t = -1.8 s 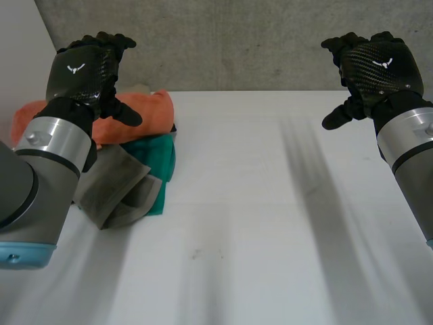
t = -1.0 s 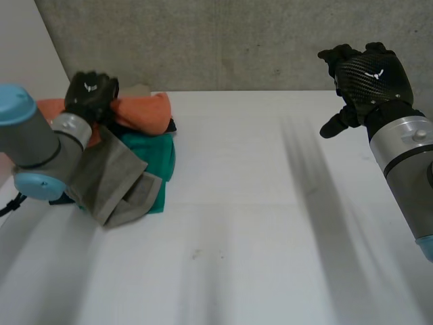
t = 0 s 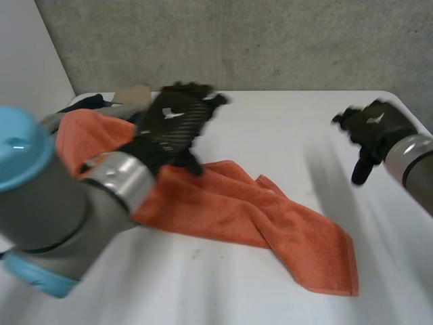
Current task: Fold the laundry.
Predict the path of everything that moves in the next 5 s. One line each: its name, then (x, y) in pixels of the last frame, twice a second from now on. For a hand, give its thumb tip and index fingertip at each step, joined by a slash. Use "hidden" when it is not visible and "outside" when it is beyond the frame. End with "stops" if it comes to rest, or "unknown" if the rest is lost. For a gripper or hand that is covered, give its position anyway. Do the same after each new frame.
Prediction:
orange towel: (206, 202) (196, 198) (247, 182) (279, 191) (280, 219) (279, 220) (279, 220) (281, 214) (283, 208) (277, 201) (265, 194)
grey towel: (87, 168) (85, 168) (89, 170) (91, 170) (88, 164) (47, 137) (51, 139) (54, 144) (56, 150) (58, 153) (58, 154)
green garment: (132, 169) (132, 169) (132, 169) (132, 169) (131, 167) (80, 132) (91, 122) (91, 129) (91, 136) stops
black garment: (112, 132) (112, 132) (112, 132) (112, 132) (112, 131) (80, 105) (76, 107) (78, 112) (80, 117) stops
left robot hand: (199, 173)/(227, 100) (108, 210)/(126, 173) (161, 153)/(172, 122) (186, 146)/(200, 107) (161, 187)/(182, 144) (91, 146)/(96, 132) (91, 139)/(95, 122) (130, 146)/(137, 126) (169, 154)/(179, 130) (178, 163)/(193, 129) (167, 173)/(188, 124)
right robot hand: (357, 181)/(334, 121) (298, 264)/(273, 202) (355, 189)/(337, 148) (376, 162)/(365, 138) (354, 195)/(344, 175) (350, 204)/(340, 184) (350, 204)/(340, 183) (371, 191)/(360, 170) (393, 177)/(379, 156) (387, 174)/(370, 143) (364, 178)/(341, 130)

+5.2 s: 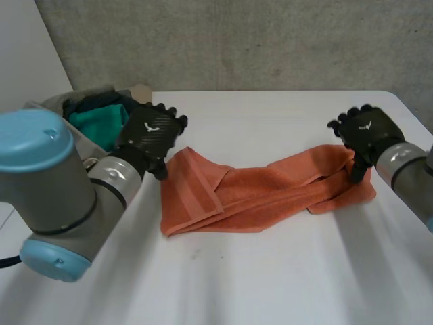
orange towel: (260, 192) (263, 186) (265, 181) (267, 175) (264, 169) (275, 177) (284, 139) (270, 110) (265, 169) stops
left robot hand: (163, 177)/(185, 122) (166, 162)/(184, 117) (168, 146)/(182, 112) (169, 130)/(180, 105) (164, 112)/(172, 88) (123, 113)/(129, 87) (134, 83)/(136, 66) (131, 127)/(132, 107) (136, 152)/(137, 132) (135, 154)/(136, 134) (130, 152)/(131, 133)
right robot hand: (354, 179)/(329, 125) (349, 200)/(327, 148) (343, 221)/(324, 170) (340, 234)/(324, 188) (344, 210)/(333, 188) outside (424, 98)/(425, 79) (406, 129)/(395, 109) (375, 215)/(358, 181) (386, 236)/(361, 194) (371, 233)/(357, 203)

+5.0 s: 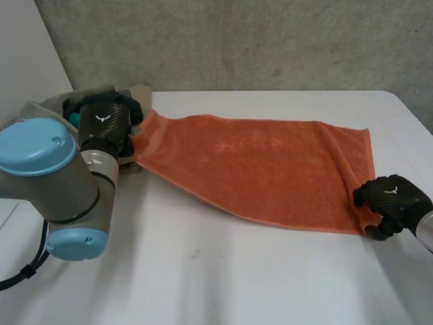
orange towel: (264, 170) (274, 140) (288, 157) (281, 65) (266, 117) (254, 160) (254, 160) (257, 159) (257, 167) (272, 180) (284, 190)
left robot hand: (130, 152)/(131, 133) (97, 134)/(96, 118) (133, 116)/(134, 102) (118, 76)/(116, 60) (119, 150)/(131, 120) (121, 214)/(143, 173) (129, 202)/(145, 177) (132, 181)/(147, 161) (118, 194)/(132, 177) (138, 178)/(148, 160) (155, 165)/(165, 138)
right robot hand: (371, 233)/(357, 203) outside outside outside outside (398, 186)/(388, 167) (397, 190)/(387, 169) (398, 188)/(388, 169) (423, 198)/(407, 177) (415, 181)/(401, 163) (409, 166)/(396, 142)

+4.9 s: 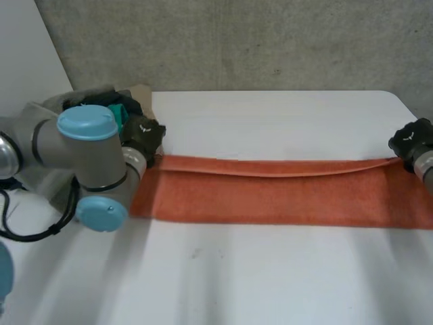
orange towel: (284, 192) (284, 187) (284, 187) (284, 187) (308, 188) (297, 190) (285, 192) (274, 194) (246, 193) (242, 193) (234, 194)
left robot hand: (153, 165)/(161, 146) (161, 170)/(176, 116) (152, 185)/(168, 127) (150, 186)/(166, 127) (150, 182)/(166, 120) (164, 179)/(180, 116) (178, 176)/(195, 111) (191, 173)/(209, 107) (170, 169)/(185, 101) (235, 195)/(252, 133) (213, 211)/(227, 164)
right robot hand: (408, 168)/(396, 152) (411, 160)/(393, 110) outside outside outside outside outside (359, 219)/(339, 188) (253, 205)/(228, 153) (290, 190)/(286, 135) (262, 210)/(259, 160)

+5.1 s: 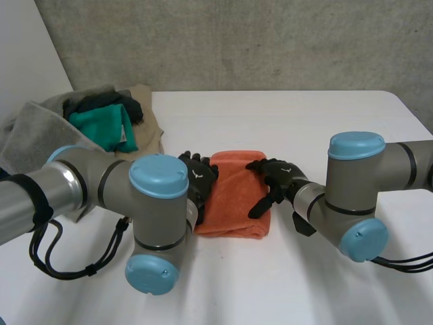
orange towel: (231, 194) (233, 194) (257, 177) (288, 156) (319, 136) (395, 130) (415, 135) stops
grey towel: (58, 154) (58, 154) (58, 154) (58, 154) (58, 154) (58, 154) (58, 154) (58, 154) (60, 157) (72, 139) (100, 95)
black garment: (81, 118) (81, 118) (81, 118) (81, 118) (81, 118) (81, 118) (81, 118) (81, 118) (81, 118) (76, 123) (64, 134)
left robot hand: (203, 213)/(216, 169) (212, 179)/(246, 115) (219, 174)/(260, 105) (225, 176)/(269, 105) (231, 178)/(279, 106) (252, 190)/(305, 115) (254, 197)/(307, 122) (148, 118)/(152, 65) (76, 138)/(80, 95) (74, 105)/(75, 57) (101, 42)/(106, 16)
right robot hand: (252, 215)/(248, 167) (278, 227)/(277, 171) (299, 202)/(300, 154) (318, 168)/(323, 131) (337, 134)/(345, 109) (412, 128)/(416, 110) outside (344, 165)/(314, 105) (337, 208)/(300, 150) (339, 212)/(303, 155) (342, 211)/(308, 153)

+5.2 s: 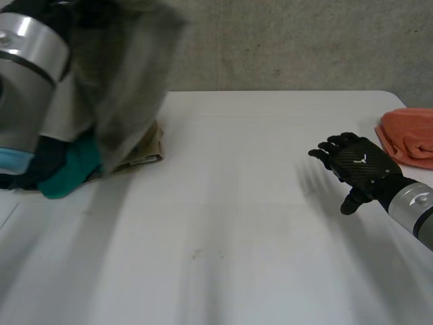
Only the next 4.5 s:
grey towel: (112, 78) (251, 144) (281, 203) (288, 191) (287, 175) (271, 114) (264, 78) (254, 171) stops
left robot hand: (112, 17)/(118, 0) (239, 114)/(251, 65) (265, 198)/(288, 139) (291, 190)/(308, 161) (236, 145)/(251, 117) (162, 92)/(171, 73) (155, 86)/(165, 65) (181, 194)/(195, 156) (208, 197)/(214, 154) (184, 188)/(185, 159)
right robot hand: (344, 211)/(310, 153) (355, 210)/(326, 153) (358, 221)/(332, 166) (343, 194)/(329, 157) (357, 153)/(345, 133) (371, 91)/(358, 73) (360, 87)/(352, 67) (328, 196)/(312, 169) (329, 207)/(311, 177) (332, 205)/(314, 176)

